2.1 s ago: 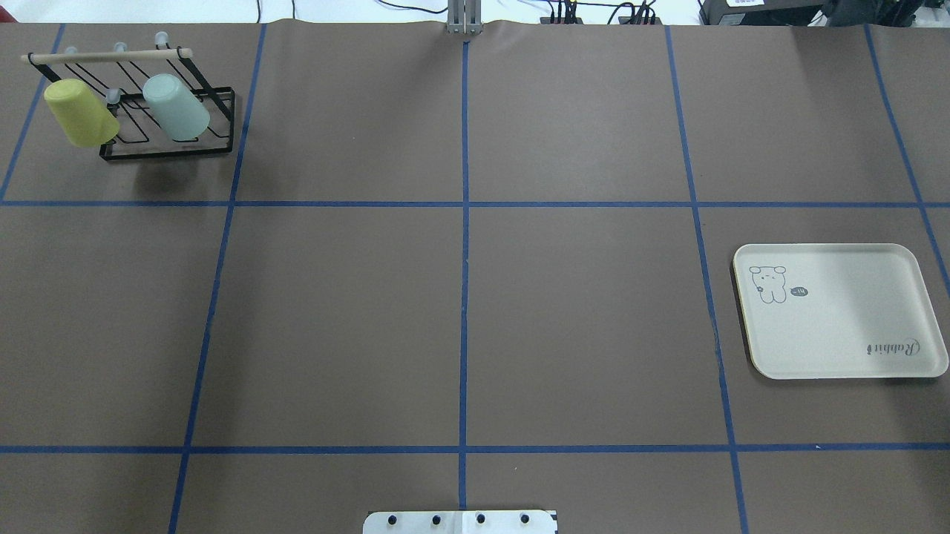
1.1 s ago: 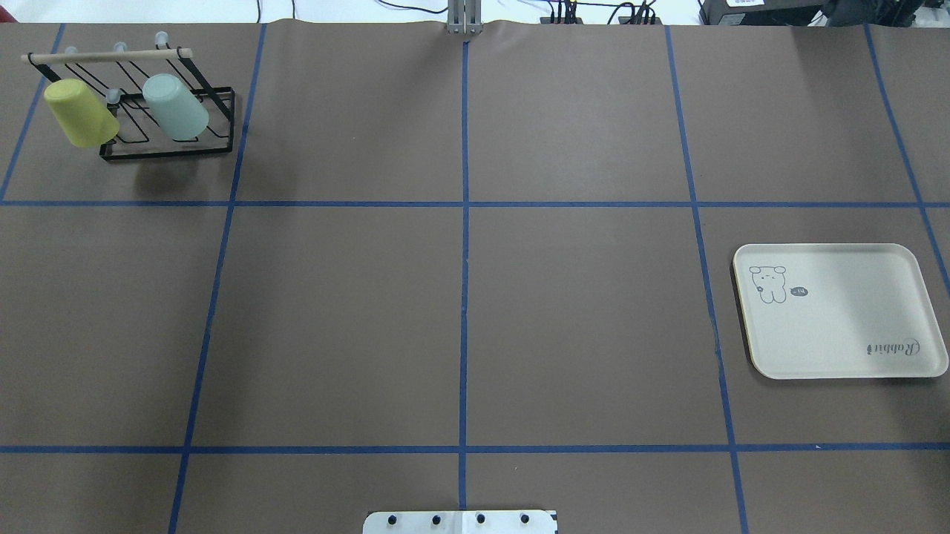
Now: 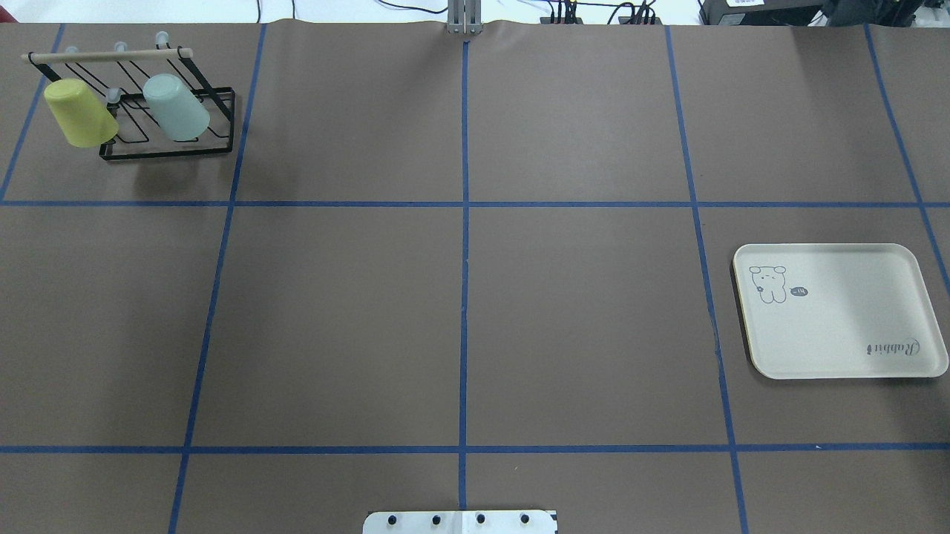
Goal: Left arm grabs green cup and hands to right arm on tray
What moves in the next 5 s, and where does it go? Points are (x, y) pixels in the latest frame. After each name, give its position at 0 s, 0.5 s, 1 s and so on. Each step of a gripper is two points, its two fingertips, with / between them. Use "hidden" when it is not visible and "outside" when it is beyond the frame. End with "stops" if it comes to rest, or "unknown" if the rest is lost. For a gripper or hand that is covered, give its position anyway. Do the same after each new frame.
pale green cup: (175, 107) (175, 107) (175, 107) (175, 107) (175, 107) (175, 107) (175, 107) (165, 88) (147, 76) (128, 65) (213, 102)
robot's left gripper: outside outside/(24, 77) (77, 87)/(135, 100) (125, 95)/(181, 106) (142, 95)/(196, 106) (146, 97)/(196, 108) (150, 99)/(187, 107) (136, 77)/(174, 86) (108, 56)/(149, 65) (94, 54)/(138, 59) (180, 96)/(220, 89)
robot's right gripper: outside outside outside outside outside outside outside outside outside outside (949, 206)/outside

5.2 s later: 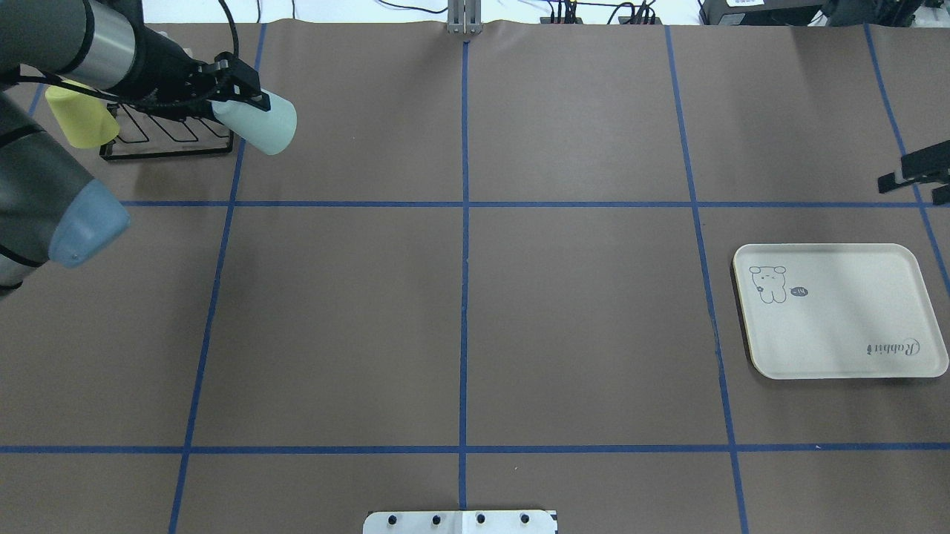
pale green cup: (255, 120) (304, 145) (353, 170) (386, 202) (383, 202) (386, 191) (410, 219) (435, 251) (438, 255) (442, 257) (446, 257)
robot's left gripper: (226, 117)/(263, 106) (297, 140)/(328, 119) (333, 174)/(359, 148) (362, 210)/(384, 182) (364, 217)/(379, 178) (368, 206)/(377, 158) (394, 238)/(406, 192) (414, 266)/(428, 222) (418, 270)/(433, 227) stops
robot's right gripper: (879, 187)/(929, 198) (736, 161)/(781, 189) (659, 164)/(698, 195) (628, 167)/(654, 205) (587, 194)/(586, 240) (608, 207)/(574, 263) (600, 197)/(560, 257) (538, 173)/(507, 240) (504, 166)/(479, 236) (491, 179)/(469, 245) (483, 189)/(466, 251)

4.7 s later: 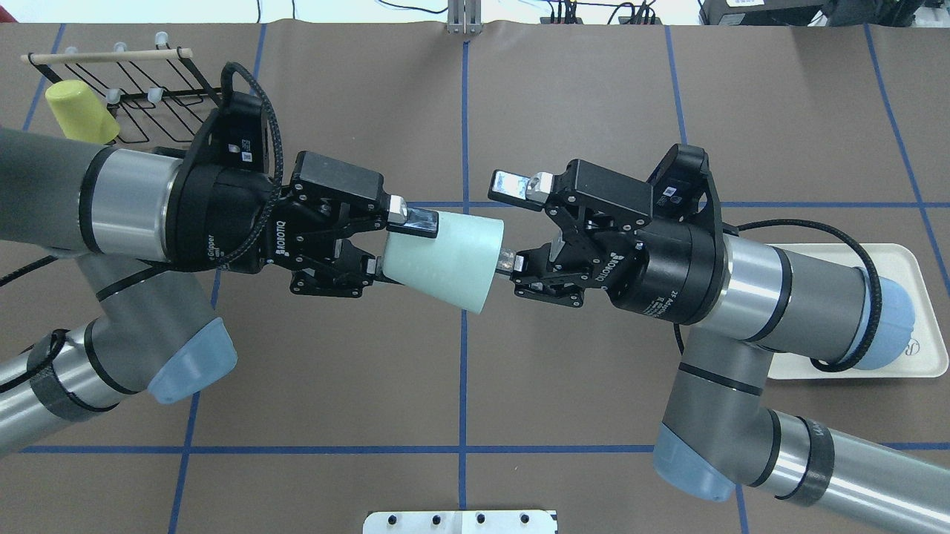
pale green cup: (444, 258) (447, 257) (448, 257) (458, 245) (477, 229) (529, 193) (609, 171) (669, 166) (741, 182) (853, 224) (922, 259)
robot's left gripper: (422, 272)/(437, 230) (424, 272)/(440, 229) (425, 271)/(441, 228) (414, 273)/(435, 213) (403, 269)/(424, 214) (382, 268)/(403, 220) (356, 238)/(384, 192) (319, 217)/(362, 189) (227, 187)/(274, 182) (86, 159)/(135, 176) outside
robot's right gripper: (487, 185)/(467, 248) (480, 190)/(464, 250) (460, 210)/(454, 234) (456, 221)/(456, 224) (475, 211)/(475, 215) (521, 165)/(522, 167) (603, 144)/(605, 146) (648, 144)/(651, 146) (715, 166)/(718, 167) (829, 221)/(832, 221) (897, 260)/(900, 260)

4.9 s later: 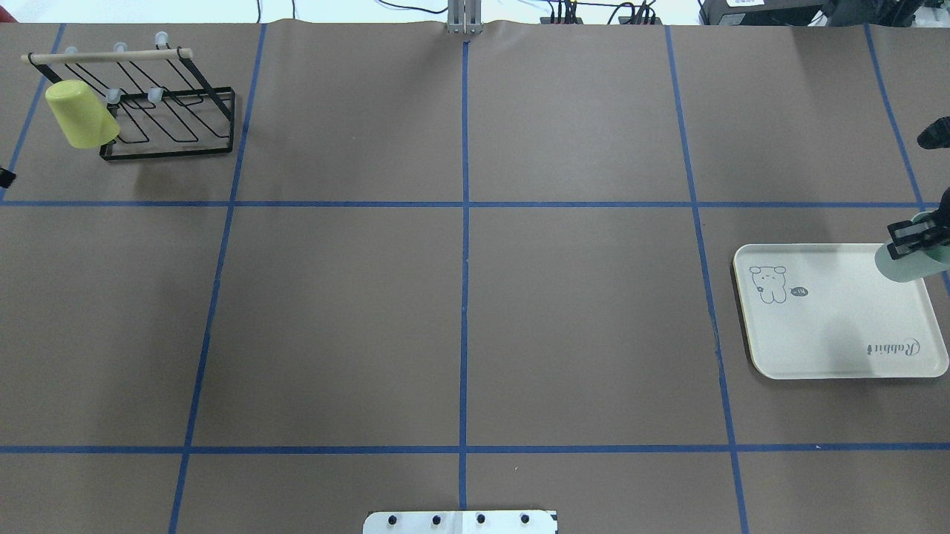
pale green cup: (919, 254) (932, 276) (912, 288) (859, 288) (844, 289) (836, 289) stops
robot's left gripper: outside/(8, 182) outside outside outside outside outside outside outside outside outside outside
robot's right gripper: (887, 252)/(890, 252) (913, 280)/(916, 280) (908, 287)/(910, 287) (834, 286)/(838, 285) (800, 287)/(833, 284) (824, 270)/(883, 264) (902, 258)/outside outside outside outside outside

